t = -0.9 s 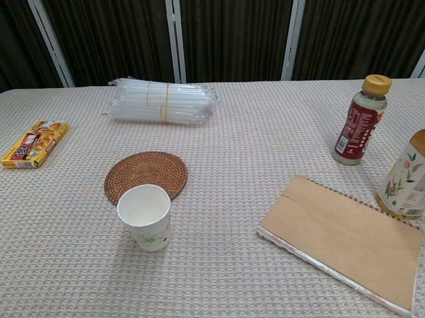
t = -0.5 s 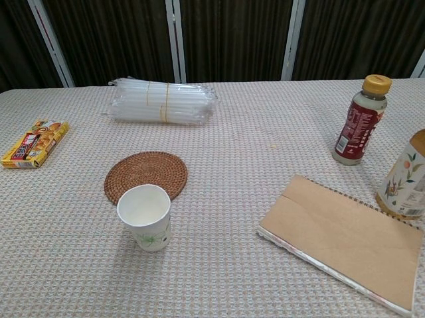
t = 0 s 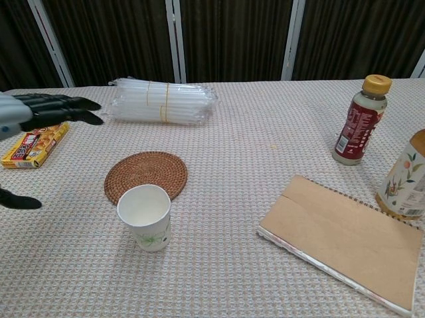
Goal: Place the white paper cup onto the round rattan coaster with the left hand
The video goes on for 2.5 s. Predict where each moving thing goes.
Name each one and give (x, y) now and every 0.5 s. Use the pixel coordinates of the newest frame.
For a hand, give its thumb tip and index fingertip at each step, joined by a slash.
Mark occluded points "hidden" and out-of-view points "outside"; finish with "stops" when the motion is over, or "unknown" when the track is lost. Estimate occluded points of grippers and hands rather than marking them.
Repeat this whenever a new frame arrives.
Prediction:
white paper cup: (146, 217) (146, 217) (143, 205) (130, 158) (135, 148) (142, 154)
robot hand: (41, 205)/(102, 123) (119, 230)/(181, 176) (132, 222)/(163, 191) (122, 172)/(145, 141) (127, 159)/(152, 124) (102, 136)/(132, 74)

